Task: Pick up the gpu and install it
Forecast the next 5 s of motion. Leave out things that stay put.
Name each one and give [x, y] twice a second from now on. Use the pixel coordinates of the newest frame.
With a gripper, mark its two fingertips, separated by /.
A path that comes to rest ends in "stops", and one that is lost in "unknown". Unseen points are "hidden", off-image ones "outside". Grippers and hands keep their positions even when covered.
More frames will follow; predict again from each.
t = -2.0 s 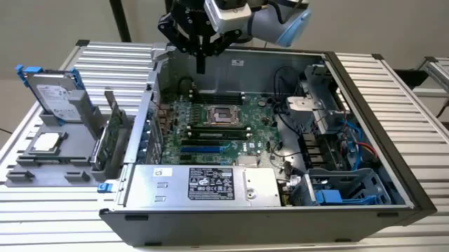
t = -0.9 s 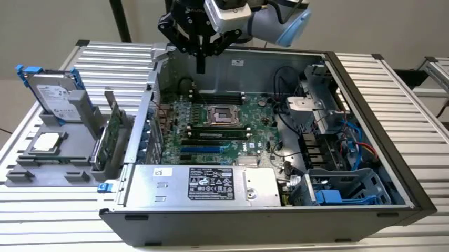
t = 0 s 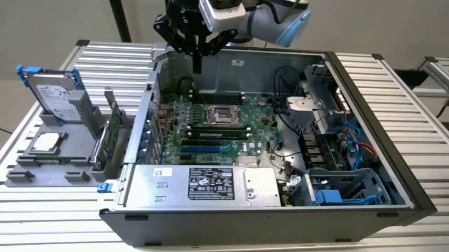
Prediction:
gripper: [200, 71]/[200, 71] [198, 71]/[198, 71] [195, 71]/[195, 71] [192, 71]/[192, 71] [190, 71]/[190, 71] [187, 71]/[187, 71] [183, 71]/[183, 71] [179, 71]/[179, 71] [175, 71]/[175, 71] [171, 71]/[171, 71] [168, 72]/[168, 72]

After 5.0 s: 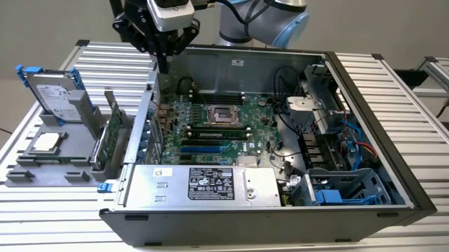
gripper: [168, 72]/[168, 72] [165, 72]/[165, 72] [161, 72]/[161, 72] [158, 72]/[158, 72] [155, 72]/[155, 72] [152, 72]/[152, 72] [149, 72]/[149, 72] [145, 72]/[145, 72] [142, 72]/[142, 72] [138, 72]/[138, 72] [135, 72]/[135, 72]

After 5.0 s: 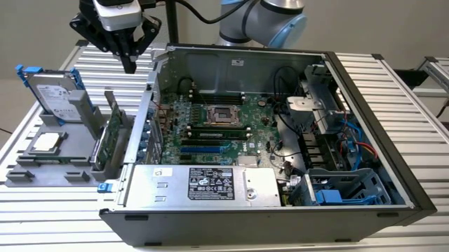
gripper: [135, 72]/[135, 72] [133, 72]/[133, 72] [130, 71]/[130, 71] [128, 71]/[128, 71] [125, 71]/[125, 71] [122, 71]/[122, 71] [119, 71]/[119, 71] [116, 71]/[116, 71] [113, 71]/[113, 71] [111, 71]/[111, 71] [108, 71]/[108, 71]

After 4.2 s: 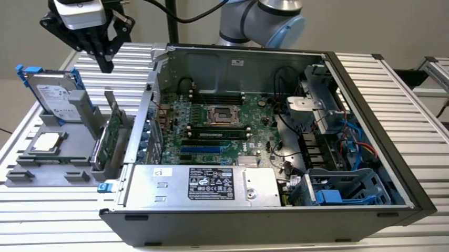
gripper: [112, 71]/[112, 71] [110, 71]/[110, 71] [107, 71]/[107, 71] [104, 71]/[104, 71] [103, 71]/[103, 71] [102, 71]/[102, 71] [102, 71]/[102, 71] [102, 71]/[102, 71] [102, 71]/[102, 71] [100, 73]/[100, 73] [98, 76]/[98, 76]

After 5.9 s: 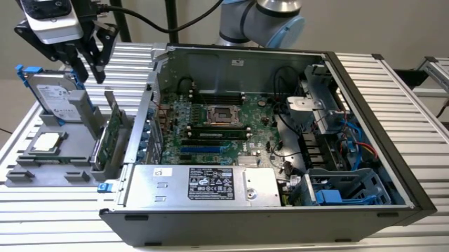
gripper: [97, 80]/[97, 80] [97, 82]/[97, 82] [97, 83]/[97, 83] [97, 84]/[97, 84] [98, 85]/[98, 85] [98, 86]/[98, 86] stops

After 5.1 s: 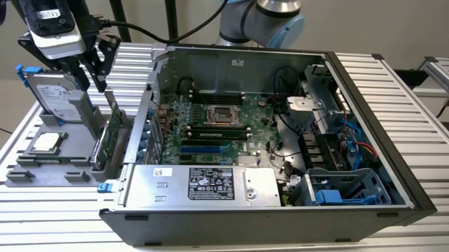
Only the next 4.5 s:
gripper: [99, 89]/[99, 89] [99, 91]/[99, 91] [100, 94]/[100, 94] [98, 96]/[98, 96] [97, 98]/[97, 98] [98, 100]/[98, 100] [98, 103]/[98, 103] [99, 105]/[99, 105] [100, 106]/[100, 106] [100, 108]/[100, 108]

